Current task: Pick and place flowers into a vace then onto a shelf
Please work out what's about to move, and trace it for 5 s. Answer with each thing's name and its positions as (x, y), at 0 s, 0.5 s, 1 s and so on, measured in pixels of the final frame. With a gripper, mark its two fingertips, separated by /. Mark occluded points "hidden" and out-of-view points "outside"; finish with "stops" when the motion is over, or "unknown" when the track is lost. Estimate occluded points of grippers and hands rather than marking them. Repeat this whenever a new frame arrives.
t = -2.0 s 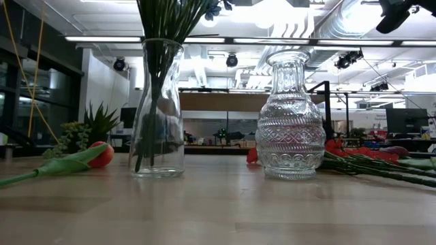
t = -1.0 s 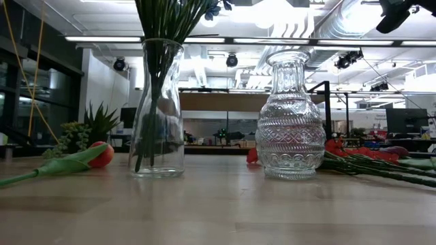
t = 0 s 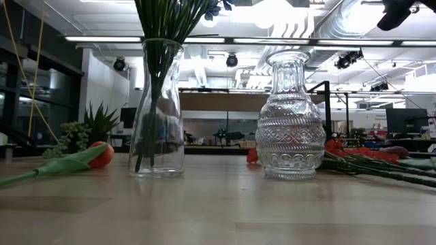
orange-red tulip with green leaves: (67, 162) (67, 162) (67, 162) (67, 162) (67, 162) (69, 162) (69, 163) (49, 140) (29, 116) (30, 86) (33, 77)
robot's left gripper: outside outside/(45, 91) outside/(48, 112) outside/(30, 170) outside/(35, 203) outside outside outside outside outside outside

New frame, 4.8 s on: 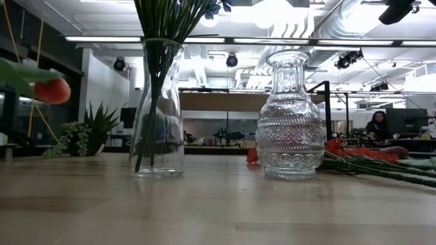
orange-red tulip with green leaves: (32, 82) (33, 70) (42, 41) (159, 26) (230, 17) hidden hidden hidden hidden hidden hidden

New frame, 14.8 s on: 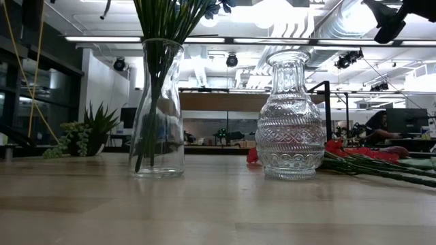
orange-red tulip with green leaves: (106, 9) hidden hidden hidden hidden hidden hidden hidden hidden hidden (154, 18)
robot's right gripper: outside outside outside/(359, 1) outside/(357, 2) outside/(354, 5) outside outside outside outside/(349, 4) stops

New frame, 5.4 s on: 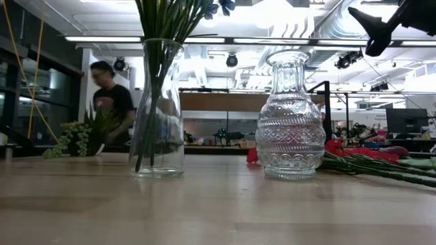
orange-red tulip with green leaves: (154, 24) (155, 31) (155, 35) (155, 40) (155, 41) (154, 42) (153, 44) stops

